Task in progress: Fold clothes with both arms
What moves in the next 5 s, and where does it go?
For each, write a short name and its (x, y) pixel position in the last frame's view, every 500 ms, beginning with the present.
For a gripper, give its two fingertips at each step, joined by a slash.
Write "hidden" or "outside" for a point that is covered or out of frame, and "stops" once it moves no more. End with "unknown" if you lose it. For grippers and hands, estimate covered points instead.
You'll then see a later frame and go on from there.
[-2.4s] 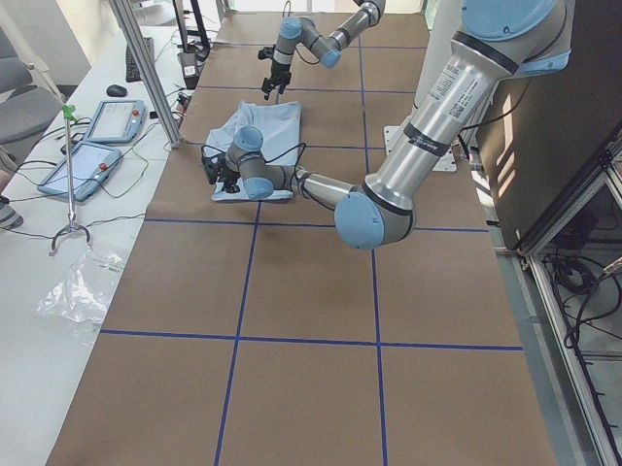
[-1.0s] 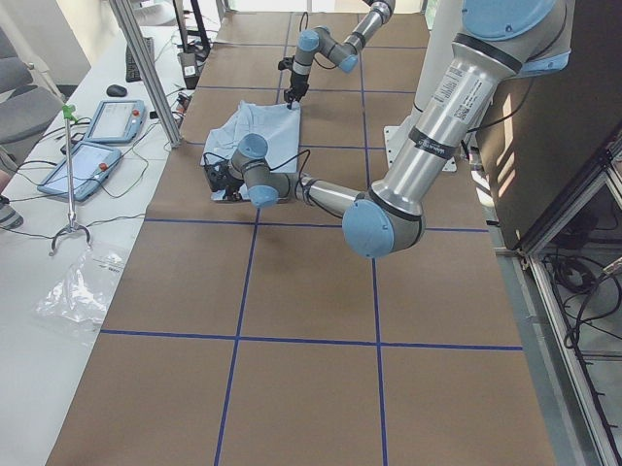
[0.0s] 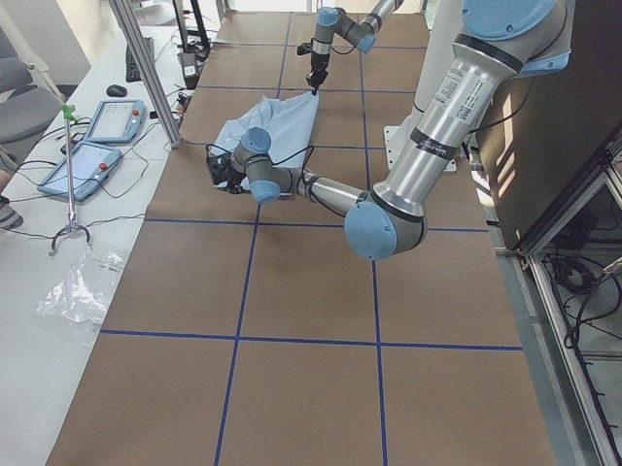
light blue shirt: (271, 139) (304, 131) (337, 123) (353, 120) (352, 121) (349, 122) (344, 125) (338, 127) (330, 131) (312, 139) (299, 145)
robot's left gripper: (226, 190)/(223, 182) (245, 175)/(243, 166) (275, 159)/(271, 150) (311, 154)/(306, 144) (332, 163)/(324, 152) (333, 166)/(325, 155) (331, 164)/(328, 159) (320, 163)/(320, 163) (267, 162)/(267, 162) (235, 169)/(235, 169) (230, 171)/(230, 171)
robot's right gripper: (314, 96)/(314, 96) (360, 92)/(360, 92) (406, 84)/(407, 84) (393, 85)/(400, 76) (338, 82)/(350, 76) (320, 78)/(333, 73) (319, 79)/(331, 74) (319, 80)/(331, 75) (319, 80)/(331, 75) (320, 84)/(332, 79) (320, 92)/(331, 87)

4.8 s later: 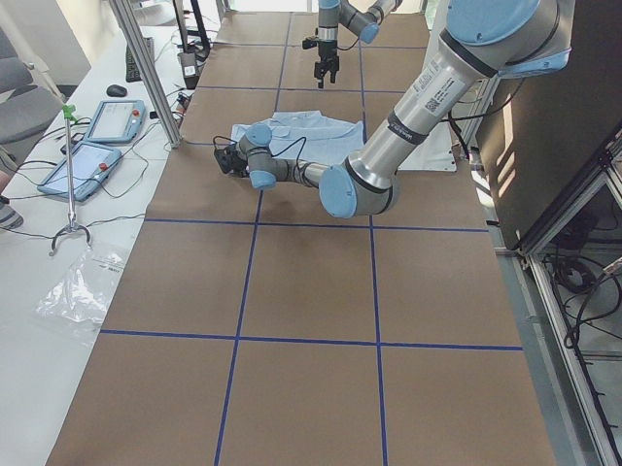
robot's left gripper: (230, 170)/(230, 170) (228, 175)/(226, 168) (235, 187)/(233, 175) (237, 209)/(237, 196) (236, 234)/(238, 220) (239, 240)/(242, 226) (239, 240)/(242, 226) (239, 239)/(242, 225) (240, 234)/(243, 220) (244, 223)/(246, 209) (244, 221)/(246, 208)
robot's right gripper: (321, 90)/(332, 85) (319, 96)/(329, 91) (329, 105)/(333, 98) (347, 120)/(344, 108) (352, 129)/(342, 116) (350, 133)/(338, 120) (349, 135)/(337, 121) (346, 134)/(334, 120) (343, 123)/(331, 110) (347, 107)/(335, 94) (349, 110)/(341, 96)

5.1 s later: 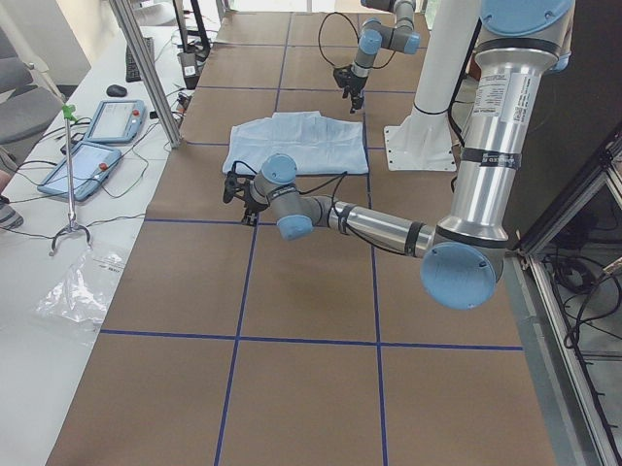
robot's left gripper: (244, 221)/(246, 208) (245, 223)/(247, 209) (245, 223)/(247, 209) (245, 222)/(247, 207) (245, 222)/(247, 208) (245, 222)/(247, 207) (245, 222)/(247, 207) (245, 222)/(247, 206) (245, 222)/(247, 207) (245, 222)/(247, 207) (254, 212)/(254, 197)
robot's right gripper: (351, 113)/(344, 99) (357, 121)/(360, 110) (351, 124)/(364, 118) (348, 125)/(363, 121) (348, 127)/(362, 123) (349, 129)/(362, 125) (350, 130)/(363, 126) (352, 131)/(364, 127) (355, 131)/(362, 129) (358, 130)/(358, 129) (357, 126)/(357, 126)

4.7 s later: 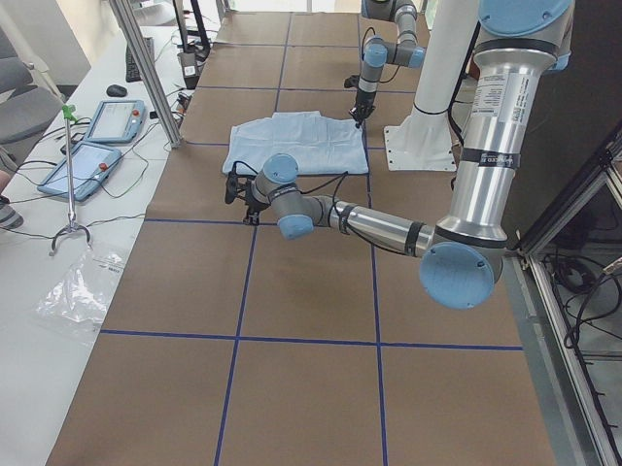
robot's left gripper: (246, 221)/(248, 205) (269, 200)/(267, 185) (323, 178)/(315, 165) (360, 174)/(351, 164) (369, 172)/(359, 163) (370, 173)/(361, 165) (370, 175)/(362, 168) (369, 174)/(363, 168) (366, 170)/(364, 168) (359, 153)/(359, 153) (333, 134)/(333, 134)
robot's right gripper: (357, 128)/(357, 128) (357, 126)/(357, 126) (357, 124)/(357, 124) (357, 123)/(357, 123) (357, 123)/(357, 123) (357, 123)/(357, 122) (357, 123)/(357, 122) (357, 123)/(357, 123) (357, 123)/(358, 123) (356, 117)/(356, 117) (334, 103)/(334, 103)

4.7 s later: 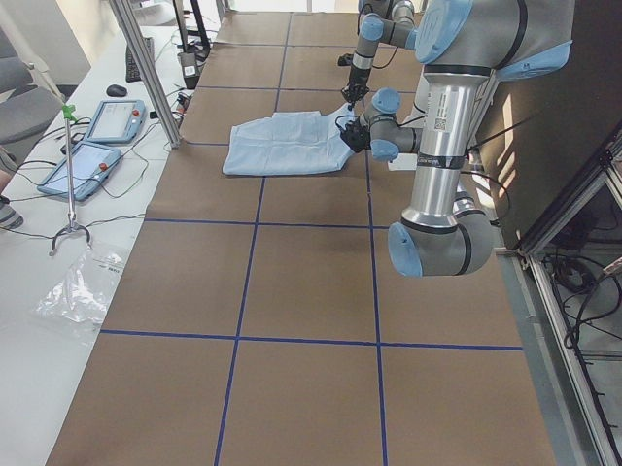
light blue shirt: (293, 143) (281, 144) (271, 144) (265, 143) stops
robot's left gripper: (352, 146)/(352, 146) (317, 130)/(317, 130) (277, 135)/(277, 135) (244, 144)/(244, 144) (228, 151)/(228, 151) (225, 160)/(225, 160) (225, 160)/(225, 160) (216, 172)/(211, 160) (199, 208)/(201, 194) (183, 246)/(190, 231) (170, 263)/(189, 237)
robot's right gripper: (350, 111)/(350, 111) (321, 99)/(321, 99) (284, 101)/(284, 101) (251, 109)/(252, 109) (242, 115)/(242, 115) (237, 119)/(238, 119) (228, 122)/(238, 120) (221, 116)/(235, 113) (224, 91)/(238, 83) (236, 56)/(245, 47) (249, 27)/(253, 18)

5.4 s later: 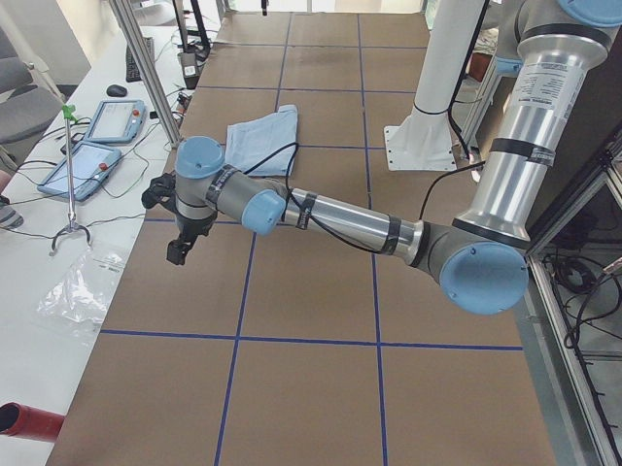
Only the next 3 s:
robot's left gripper: (182, 263)/(204, 237) (221, 298)/(240, 270) (237, 316)/(254, 286) (238, 317)/(255, 287) (242, 313)/(258, 282) stops
robot's right gripper: (265, 17)/(267, 8) (283, 14)/(283, 5) (294, 13)/(293, 5) stops

